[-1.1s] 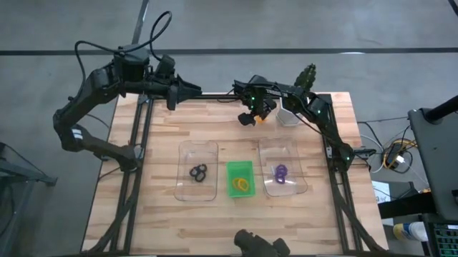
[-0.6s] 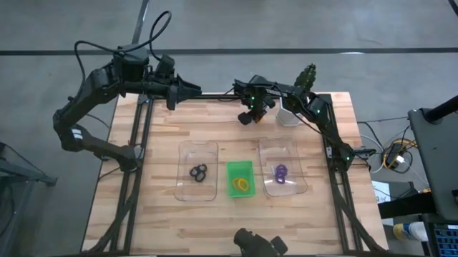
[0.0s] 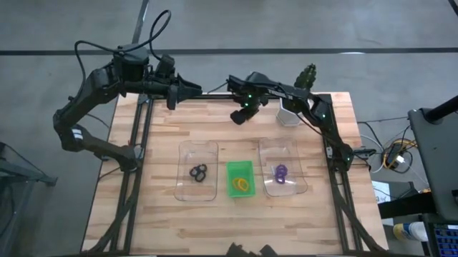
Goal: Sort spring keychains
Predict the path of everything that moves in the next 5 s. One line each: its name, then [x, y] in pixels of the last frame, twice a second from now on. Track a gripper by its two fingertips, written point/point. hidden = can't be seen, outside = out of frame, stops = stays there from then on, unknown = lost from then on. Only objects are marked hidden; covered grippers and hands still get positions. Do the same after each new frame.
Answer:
robot's left gripper: [201, 89]/[202, 92] [201, 88]/[202, 93] [201, 90]/[202, 95] [201, 91]/[203, 95] [201, 91]/[203, 95] [199, 95]/[201, 98] [199, 96]/[200, 100] [199, 96]/[201, 100] [199, 97]/[201, 100] [196, 94]/[197, 100] [186, 113]/[186, 119]
robot's right gripper: [247, 121]/[247, 121] [231, 123]/[231, 123] [231, 161]/[231, 161] [240, 176]/[240, 176] [239, 182]/[242, 179] [236, 177]/[241, 172] [236, 185]/[243, 178] [235, 180]/[247, 169] [229, 185]/[240, 173] [221, 163]/[226, 147] [250, 145]/[250, 130]

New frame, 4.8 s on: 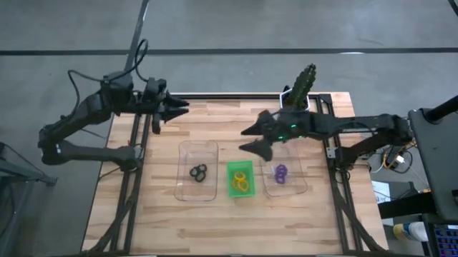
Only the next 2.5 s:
robot's left gripper: [190, 104]/[190, 109] [182, 115]/[183, 120] [184, 123]/[184, 129] [184, 134]/[183, 140] [182, 136]/[181, 142] [179, 137]/[178, 142]
robot's right gripper: [238, 148]/[240, 135] [266, 144]/[265, 127] [288, 151]/[285, 134] [295, 155]/[292, 139] [294, 156]/[292, 139] [290, 156]/[288, 140]

